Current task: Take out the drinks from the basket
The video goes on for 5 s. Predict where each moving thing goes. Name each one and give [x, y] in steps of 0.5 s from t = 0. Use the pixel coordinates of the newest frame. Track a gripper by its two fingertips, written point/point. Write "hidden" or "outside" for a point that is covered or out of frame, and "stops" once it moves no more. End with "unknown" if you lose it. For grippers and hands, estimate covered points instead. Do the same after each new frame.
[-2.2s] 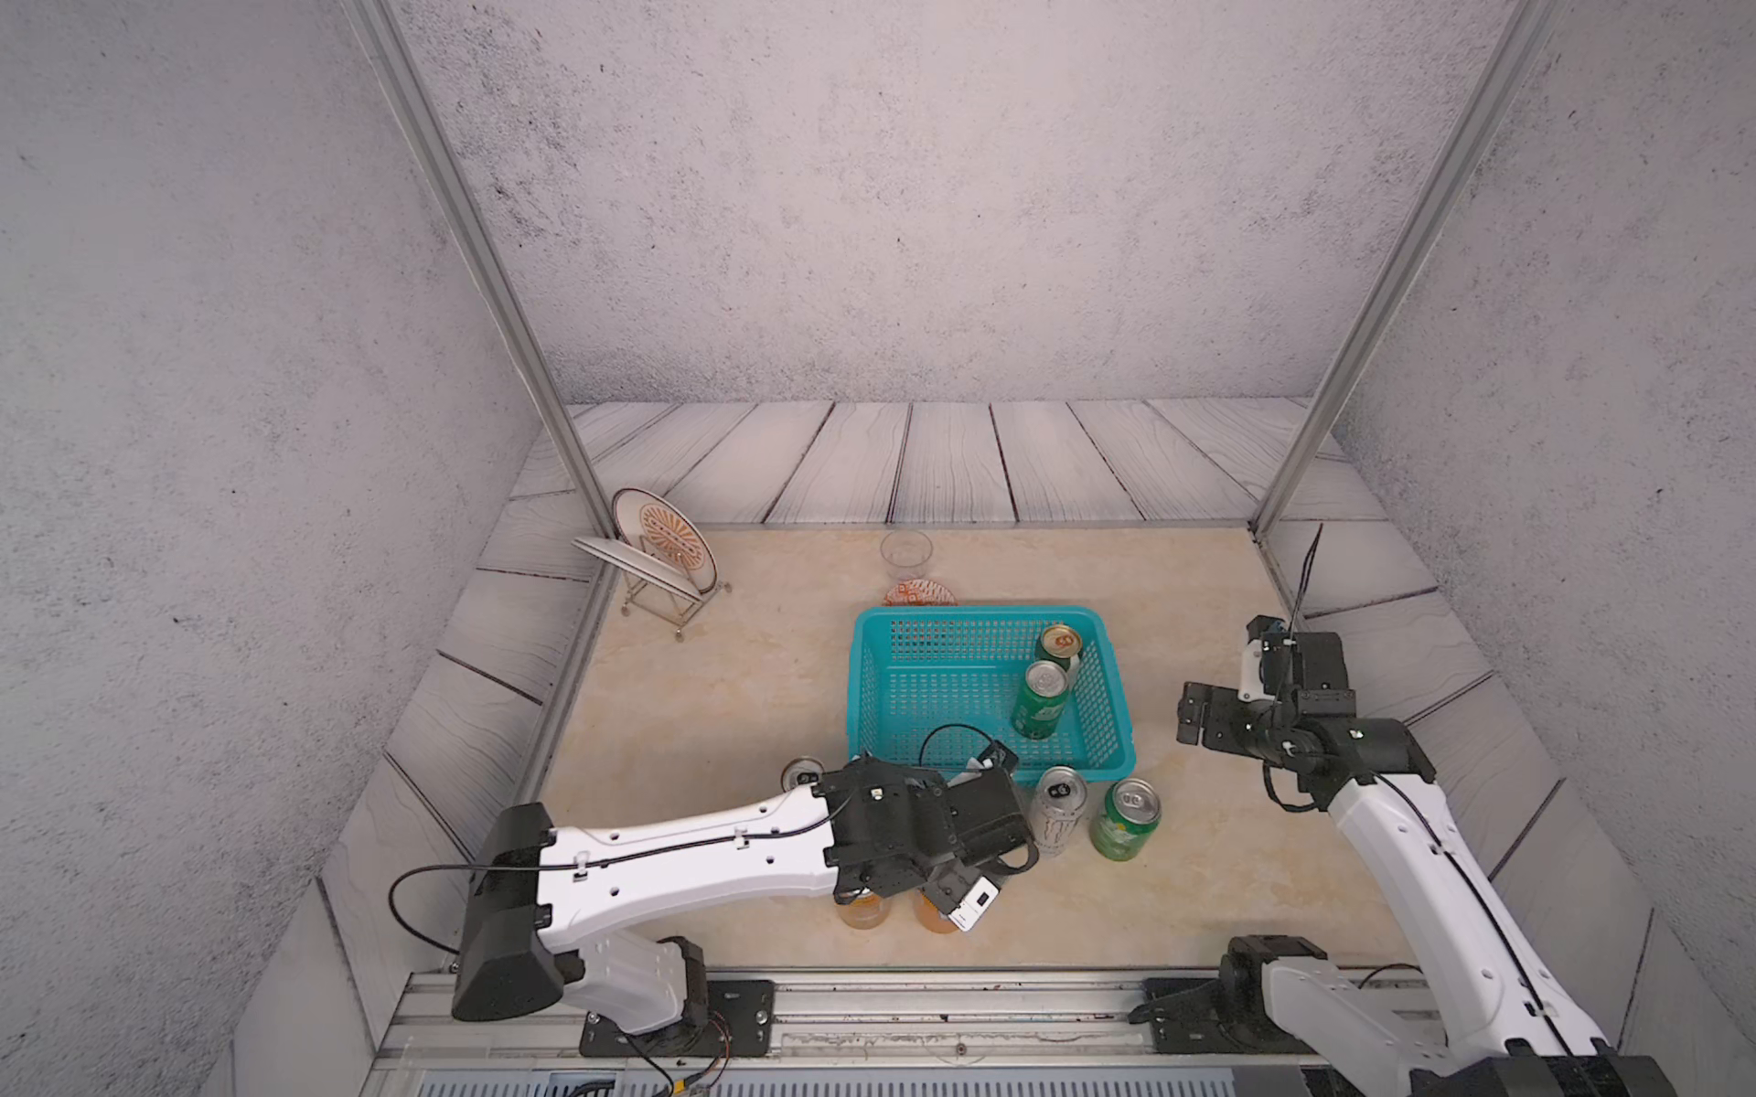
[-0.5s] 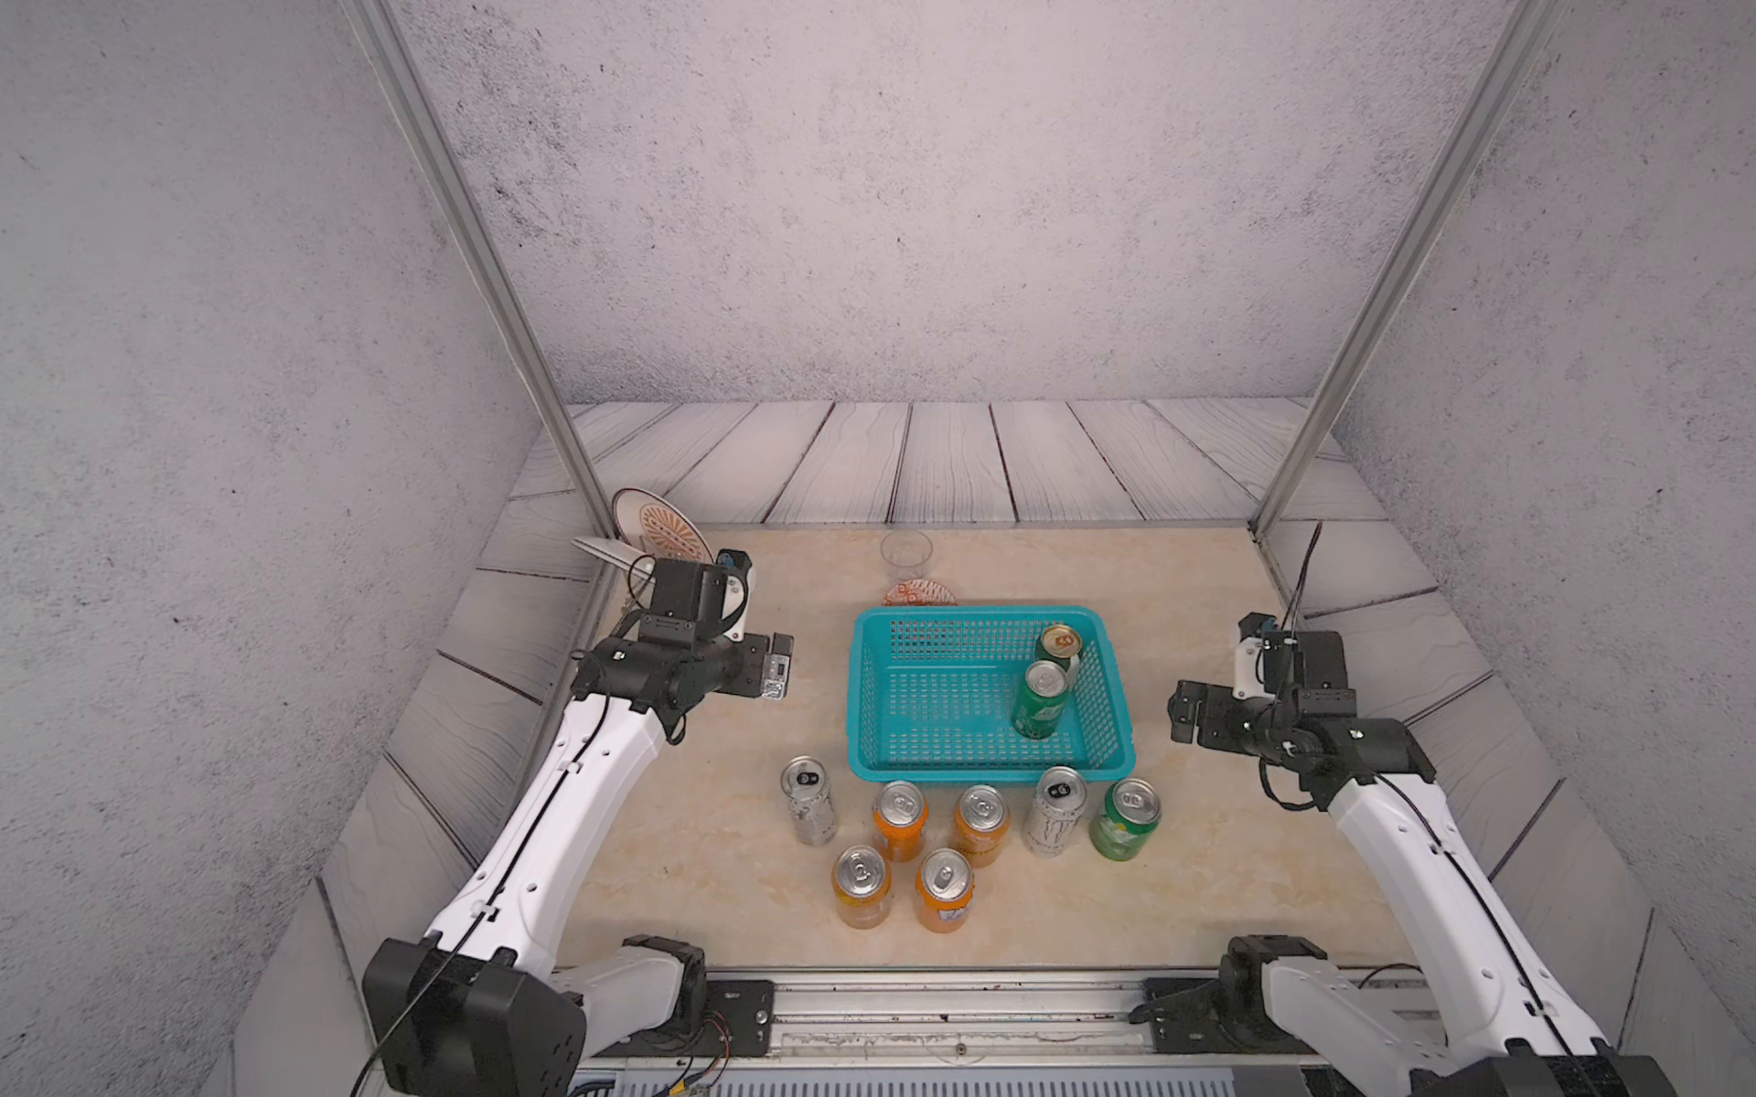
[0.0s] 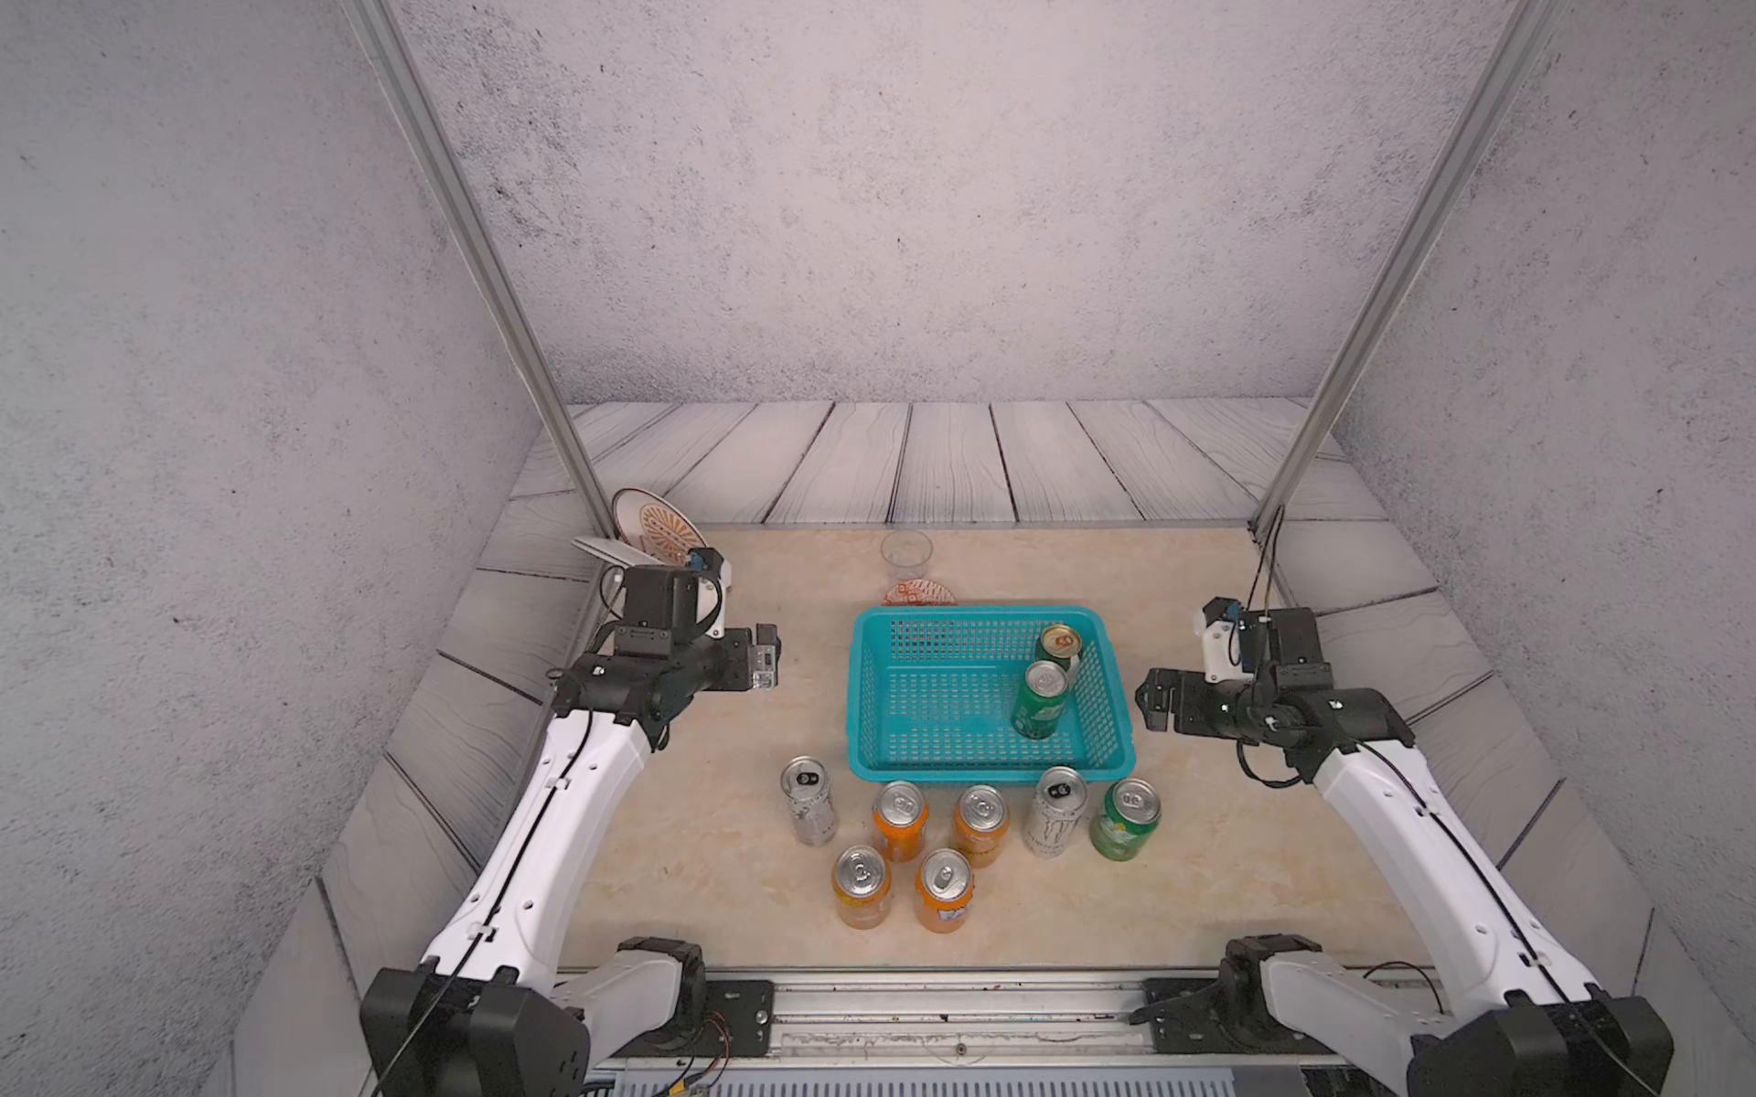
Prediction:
green can with silver top: [1040, 699] [1040, 699] [1040, 699] [1040, 699] [1046, 708] [1048, 711] [1031, 736] [1020, 781] [1019, 826] [1018, 872] [1019, 887]
robot's right gripper: [1135, 697]/[1207, 705] [1064, 684]/[1134, 678] [1018, 690]/[1085, 679] [1017, 693]/[1067, 685] [1022, 698]/[1069, 690] [1024, 700]/[1074, 687] [1007, 726]/[1059, 705] [992, 787]/[1043, 755] [1002, 835]/[1054, 802] [996, 873]/[1047, 841] [998, 890]/[1047, 859]

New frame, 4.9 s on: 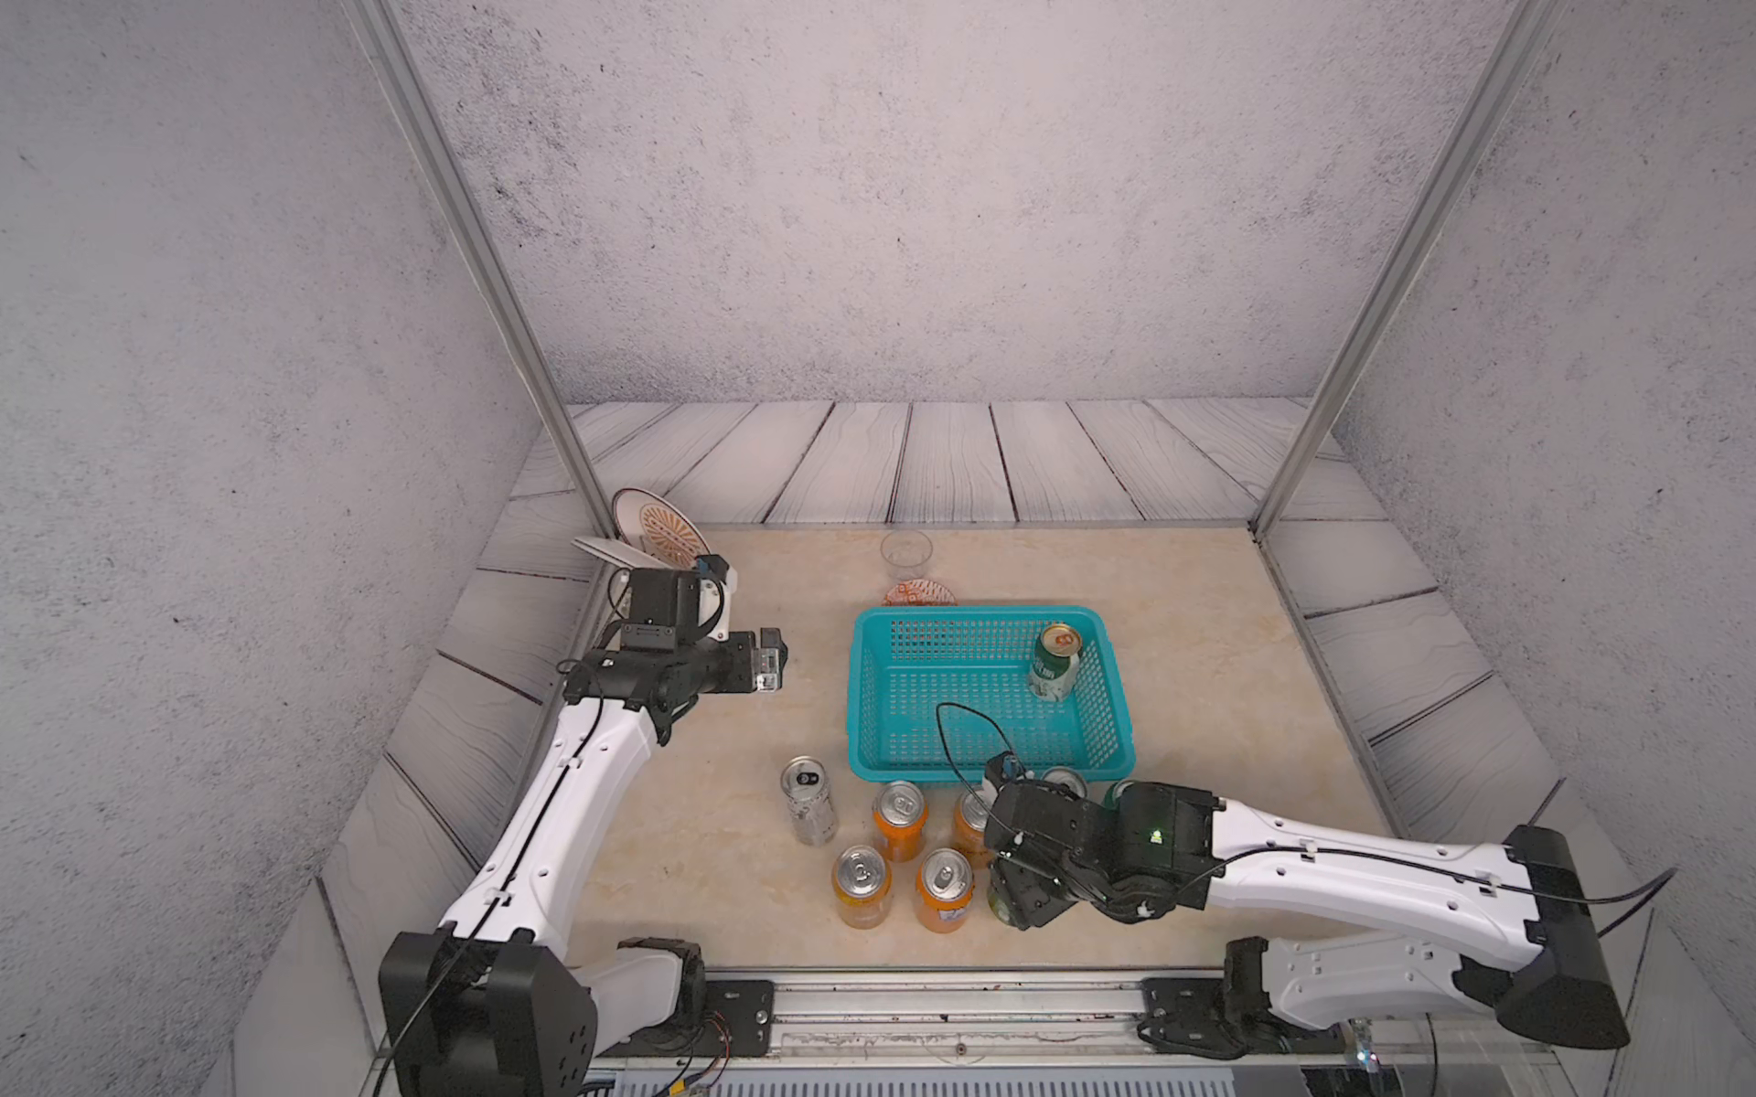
robot's right gripper: [997, 886]/[1046, 855] [994, 890]/[1043, 861] [992, 896]/[1041, 868] [995, 896]/[1049, 865] [987, 870]/[1049, 837] [1005, 759]/[1081, 723] [1051, 679]/[1128, 656] [1037, 656]/[1107, 638] [1029, 654]/[1094, 640] [1024, 665]/[1080, 650] [1031, 664]/[1075, 652]

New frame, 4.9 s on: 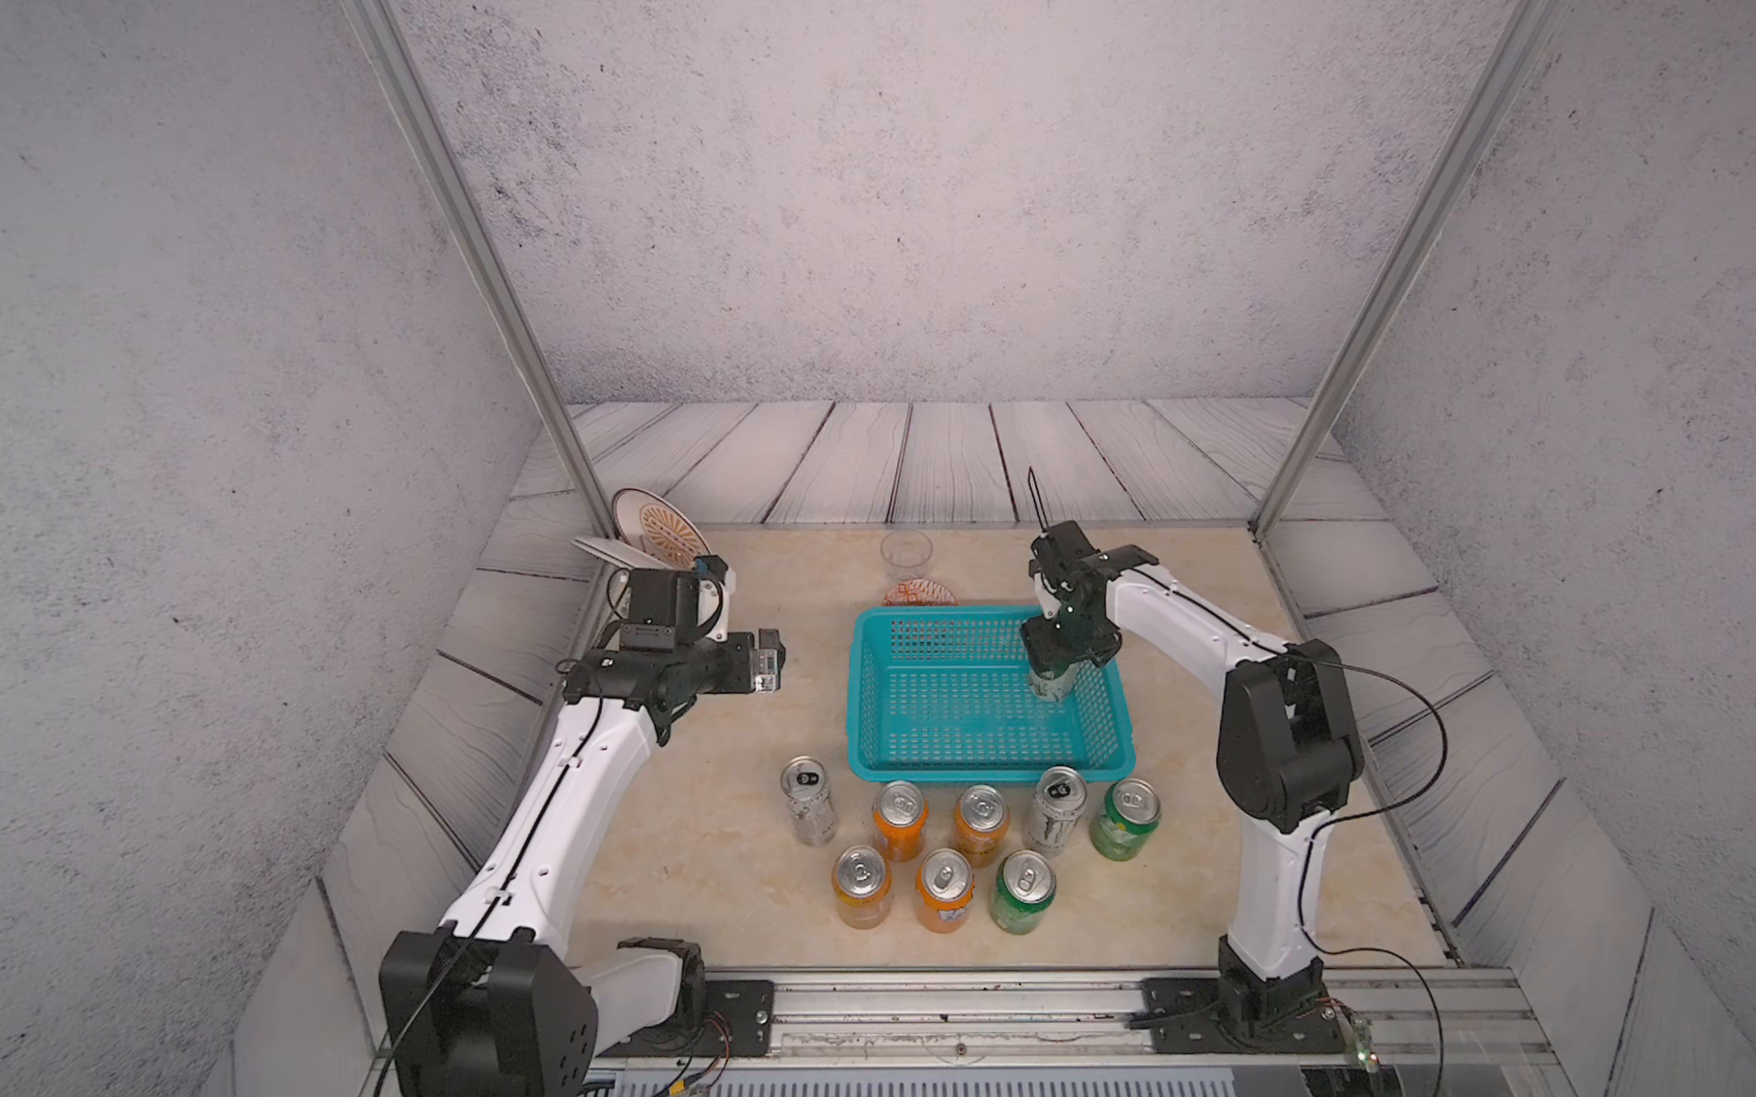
green and white can with gold top: [1056, 661] [1056, 669] [1071, 665] [1089, 688] [1138, 748] [1149, 817] [1123, 853] [1112, 867] [1104, 877] stops
robot's right gripper: [1031, 664]/[1075, 652] [1034, 670]/[1077, 658] [1052, 650]/[1099, 636] [1070, 688]/[1121, 666] [1129, 746]/[1184, 719] [1137, 822]/[1191, 795] [1100, 857]/[1152, 831] [1091, 880]/[1143, 858] [1085, 883]/[1137, 863] stops

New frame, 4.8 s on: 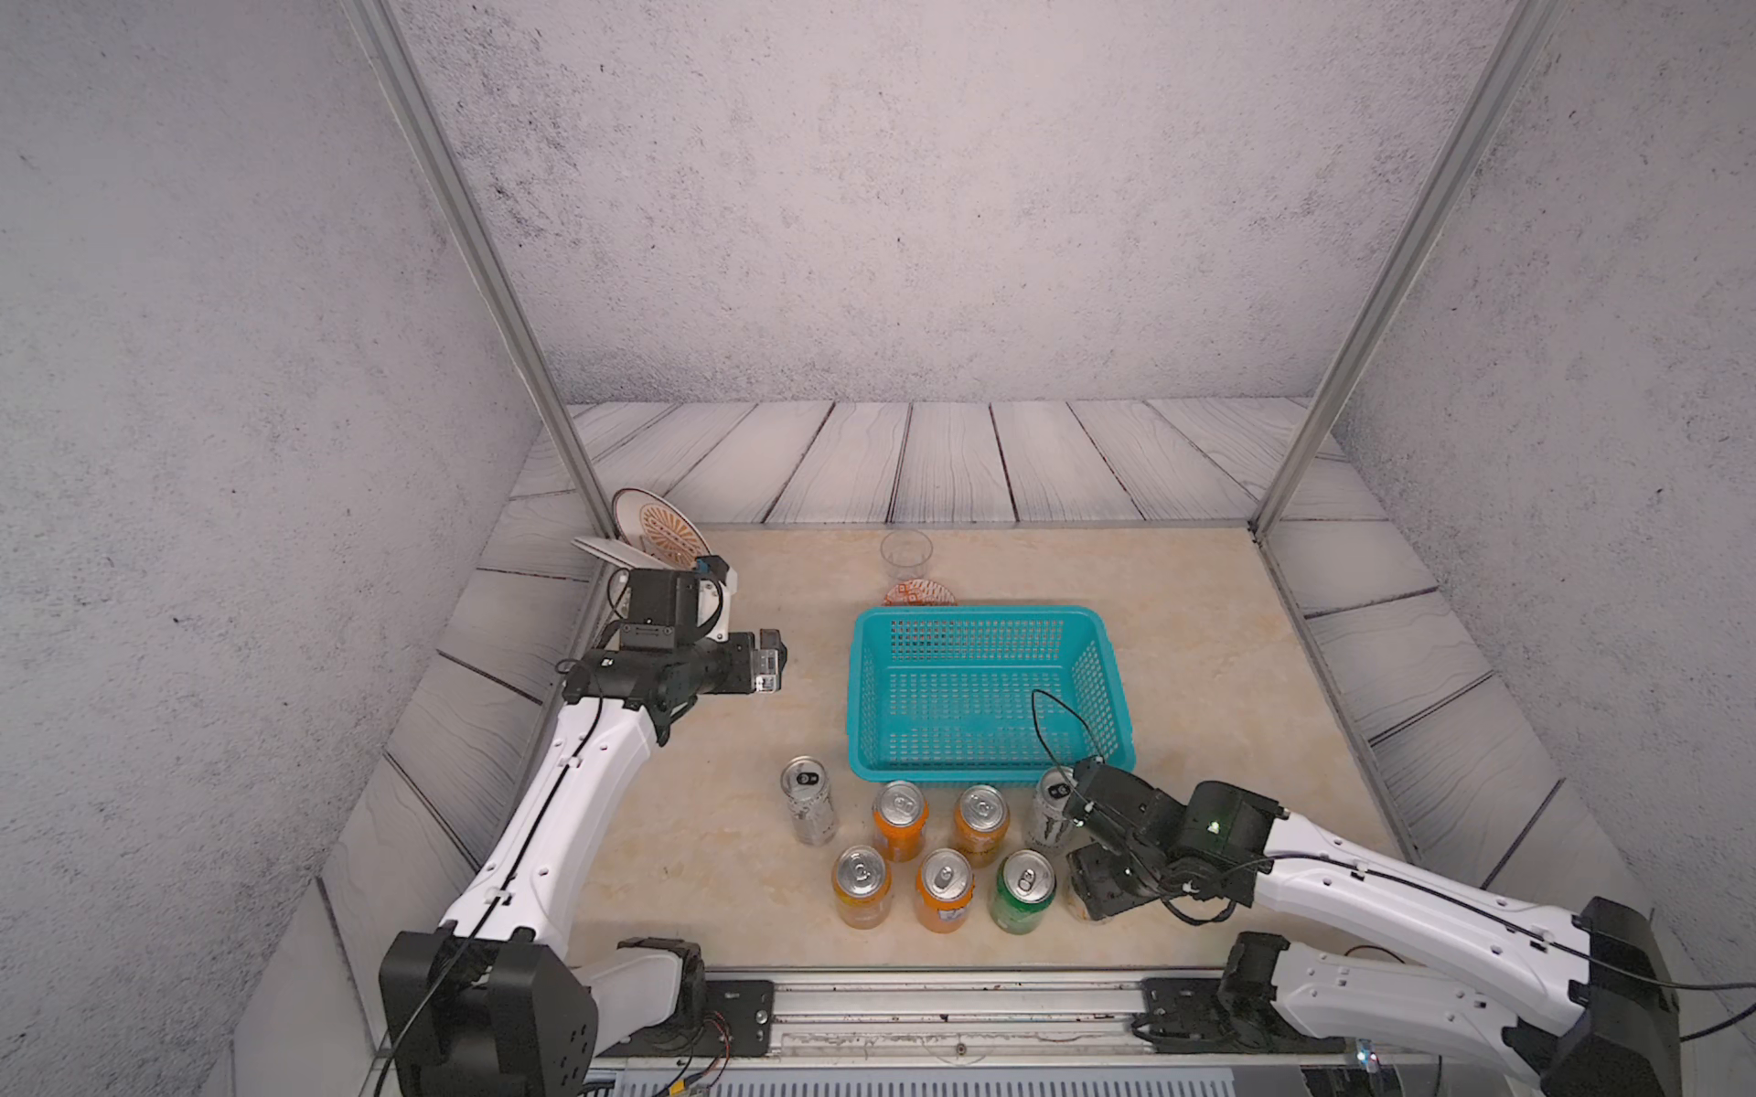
robot's right gripper: [1078, 886]/[1130, 867] [1075, 883]/[1126, 865] [1073, 884]/[1129, 865] [1067, 869]/[1134, 847] [1084, 815]/[1162, 786] [1133, 706]/[1221, 688] [1166, 680]/[1253, 677] [1174, 703]/[1253, 708] [1155, 712]/[1230, 715] [1142, 677]/[1213, 679] [1145, 672]/[1213, 676]

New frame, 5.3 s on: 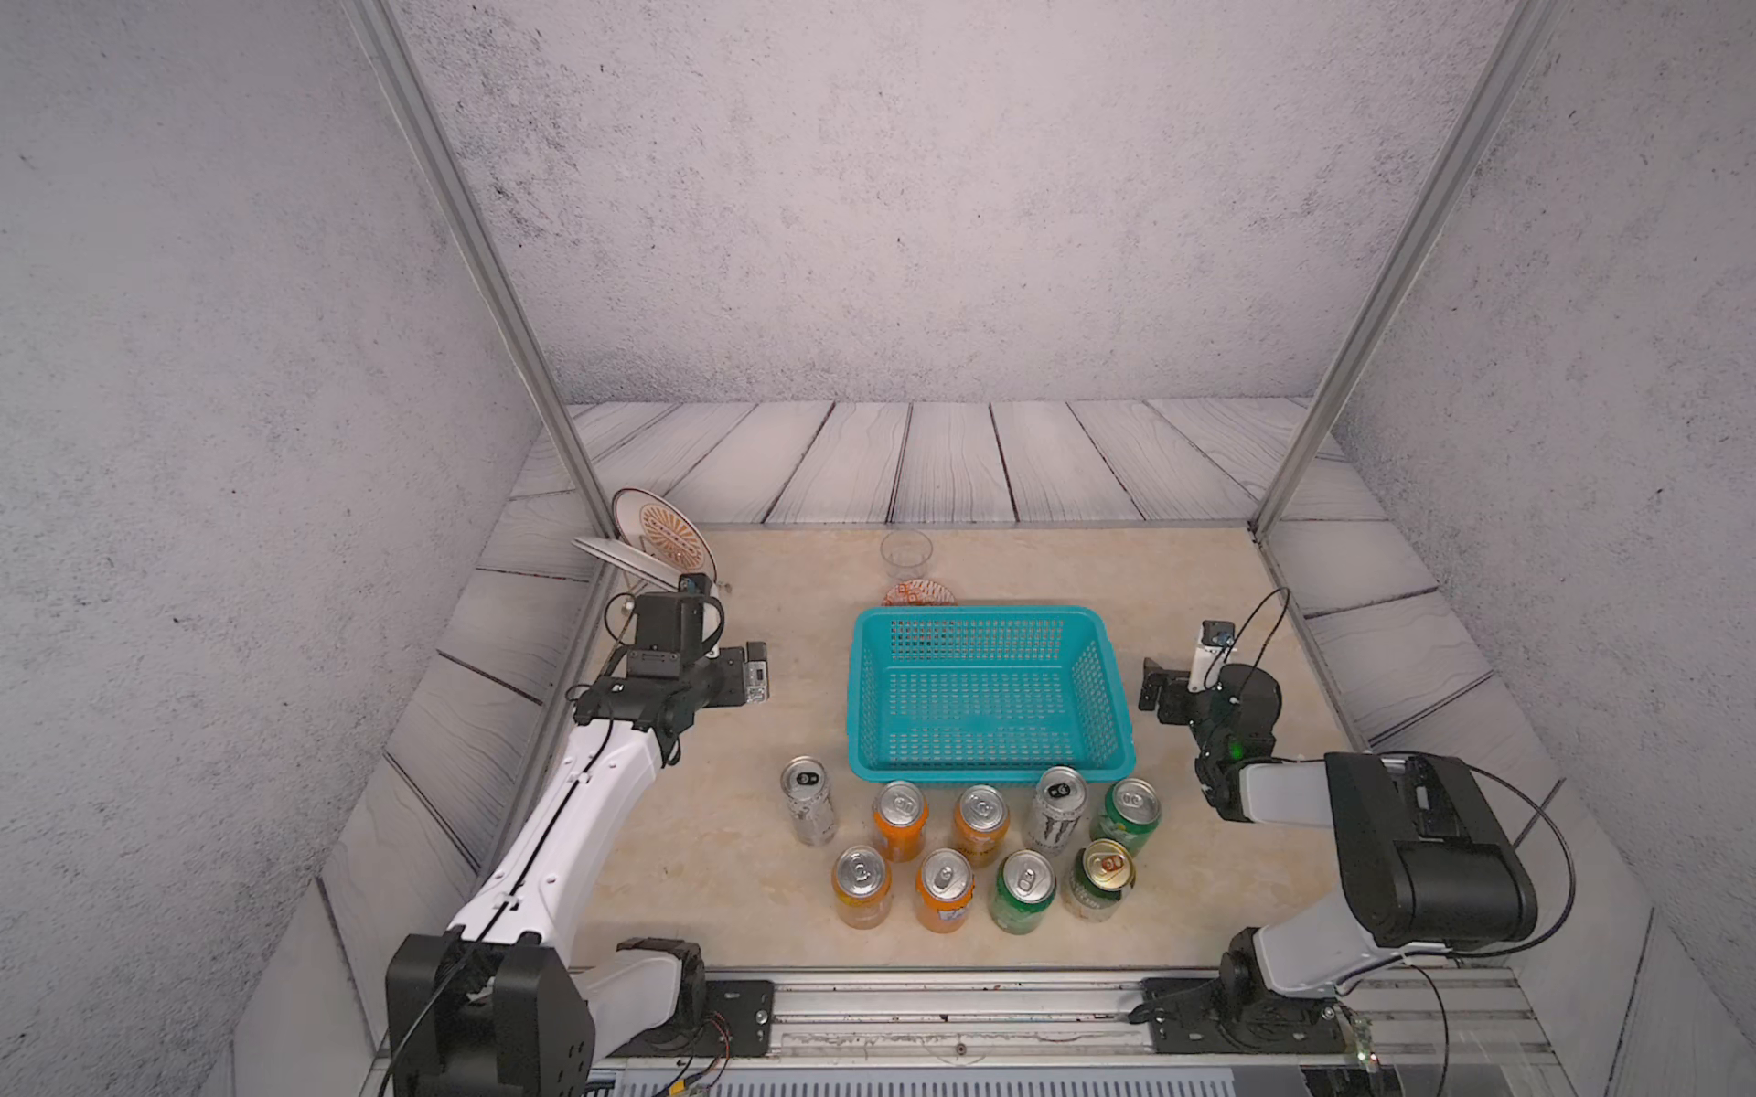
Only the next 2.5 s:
robot's left gripper: [688, 667]/[761, 662] [655, 711]/[726, 696] [665, 700]/[734, 689] [677, 678]/[746, 673] [675, 688]/[742, 684] [671, 676]/[737, 671]

